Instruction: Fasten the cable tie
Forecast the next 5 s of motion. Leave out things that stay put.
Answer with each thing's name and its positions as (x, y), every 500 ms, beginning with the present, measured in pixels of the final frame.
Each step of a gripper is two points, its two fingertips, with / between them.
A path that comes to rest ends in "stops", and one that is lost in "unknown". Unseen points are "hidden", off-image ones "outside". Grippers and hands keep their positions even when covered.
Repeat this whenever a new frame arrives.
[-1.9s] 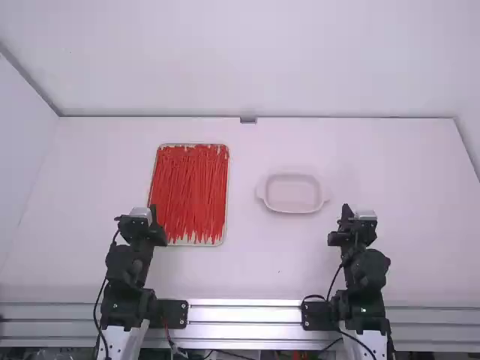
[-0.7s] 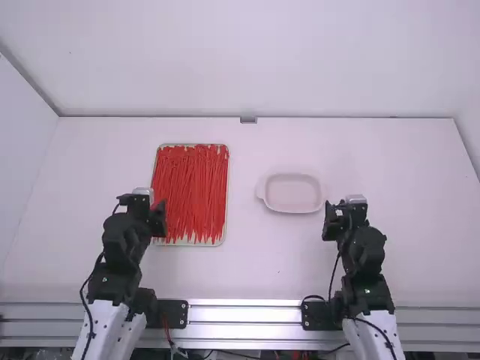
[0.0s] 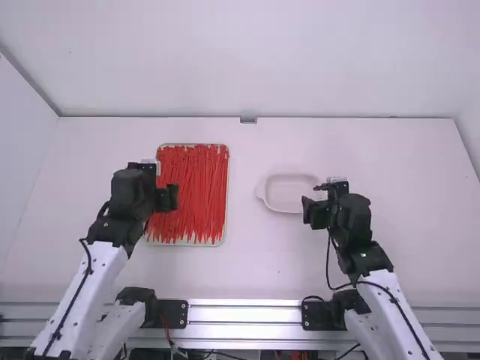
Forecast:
robot's left gripper: (152, 187)/(178, 187) (152, 179)/(183, 177) (150, 178)/(182, 177) (159, 156)/(189, 156) (177, 139)/(203, 140) (188, 150)/(209, 150) (196, 150)/(206, 150) (195, 149)/(205, 150) (193, 151)/(201, 151) (195, 154)/(198, 154) (196, 152)/(197, 152)

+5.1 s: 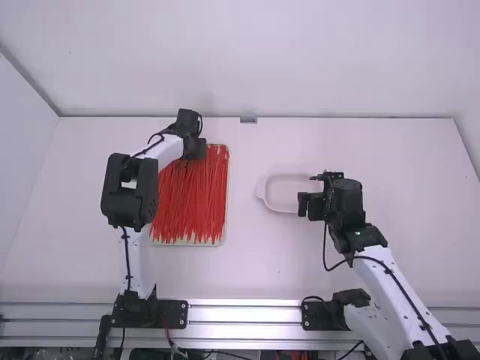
red cable tie: (182, 193) (180, 188) (173, 179) (163, 173) (182, 186) (212, 184) (237, 185) (248, 183) (262, 174) (266, 171) (268, 170)
robot's left gripper: (196, 152)/(197, 152) (196, 147)/(196, 147) (186, 119)/(187, 119) (160, 122)/(161, 123) (179, 144)/(180, 144) (220, 141)/(220, 141) (235, 145)/(235, 145) (235, 142)/(235, 142) (223, 133)/(240, 145) (213, 115)/(231, 144) (245, 107)/(242, 144)
robot's right gripper: (299, 193)/(330, 191) (296, 193)/(327, 190) (296, 184)/(327, 181) (289, 168)/(319, 164) (256, 171)/(282, 155) (230, 178)/(255, 154) (229, 164)/(252, 148) (236, 153)/(236, 153) (246, 148)/(246, 148) (268, 142)/(268, 142) (261, 151)/(261, 151)

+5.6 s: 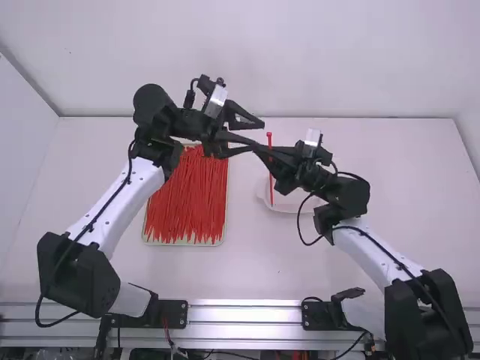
red cable tie: (271, 168) (269, 168) (269, 167) (267, 165) (258, 154) (251, 146) (248, 144) (248, 145) (256, 140) (293, 120) (331, 106)
robot's left gripper: (264, 126)/(259, 146) (272, 129)/(268, 147) (272, 135)/(271, 139) (271, 136)/(271, 136) (253, 113)/(253, 113) (252, 110)/(252, 110) (246, 108)/(246, 108) (246, 108)/(246, 108) (248, 99)/(246, 113) (248, 91)/(245, 122) (238, 84)/(244, 110)
robot's right gripper: (256, 147)/(256, 147) (255, 147)/(255, 147) (255, 146)/(255, 146) (251, 156)/(258, 138) (251, 171)/(258, 149) (244, 180)/(249, 162) (247, 174)/(247, 174) (246, 177)/(249, 166) (251, 169)/(251, 169) (282, 148)/(282, 148) (316, 132)/(316, 132)

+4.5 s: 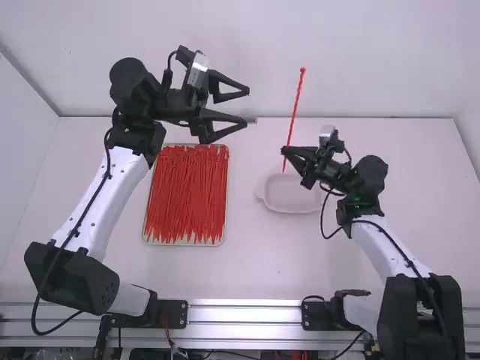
red cable tie: (293, 120) (331, 106) (317, 111) (304, 116) (295, 120) (287, 124) (278, 129) (275, 128) (258, 120) (243, 119) (244, 130)
robot's left gripper: (248, 91)/(245, 122) (238, 84)/(244, 110) (236, 83)/(244, 108) (230, 82)/(246, 97) (257, 91)/(274, 109) (268, 91)/(285, 111) (271, 94)/(279, 101) (275, 96)/(275, 96) (252, 84)/(252, 84) (238, 85)/(238, 85) (245, 102)/(245, 102)
robot's right gripper: (282, 148)/(282, 148) (316, 132)/(316, 132) (312, 133)/(312, 133) (304, 144)/(304, 144) (306, 155)/(306, 155) (298, 160)/(298, 160) (292, 162)/(292, 162) (280, 160)/(294, 161) (237, 160)/(273, 153) (247, 153)/(290, 137) (267, 152)/(305, 127)

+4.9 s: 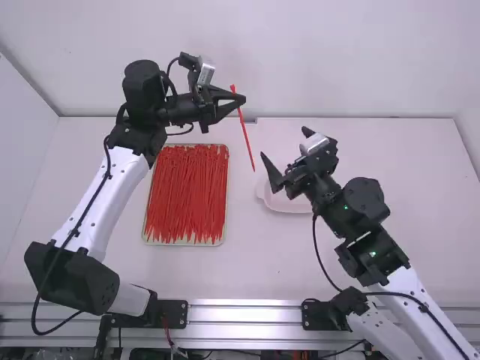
red cable tie: (244, 128) (245, 136) (246, 140) (249, 145) (255, 152) (259, 157) (261, 150) (262, 146) (262, 145) (262, 144) (254, 145)
robot's left gripper: (244, 98)/(244, 98) (248, 112)/(248, 112) (249, 114)/(249, 114) (255, 123)/(255, 123) (265, 127)/(265, 127) (265, 121)/(266, 130) (266, 107)/(267, 121) (267, 107)/(267, 118) (267, 107)/(267, 113) (267, 111)/(267, 111) (266, 112)/(266, 112)
robot's right gripper: (262, 154)/(301, 130) (291, 136)/(319, 105) (284, 142)/(291, 111) (262, 158)/(262, 131) (254, 161)/(252, 141) (253, 152)/(253, 152) (255, 144)/(255, 144) (256, 142)/(256, 142) (256, 141)/(256, 141) (256, 140)/(256, 140) (255, 159)/(256, 126)

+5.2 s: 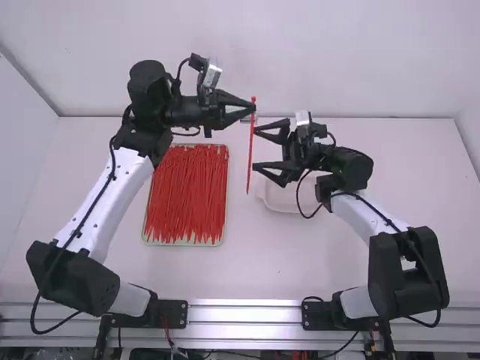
red cable tie: (251, 146) (246, 147) (241, 149) (239, 154) (241, 156) (242, 155) (242, 154) (242, 152) (243, 148) stops
robot's left gripper: (255, 107)/(255, 107) (243, 96)/(243, 96) (240, 101)/(240, 101) stops
robot's right gripper: (254, 164)/(254, 130) (250, 181)/(248, 141) (257, 187)/(254, 148) (253, 191)/(253, 165) (245, 194)/(245, 174) (244, 189)/(244, 181) (241, 189)/(241, 187) (240, 186)/(240, 186) (245, 181)/(245, 181) (242, 186)/(242, 186) (238, 169)/(238, 169)

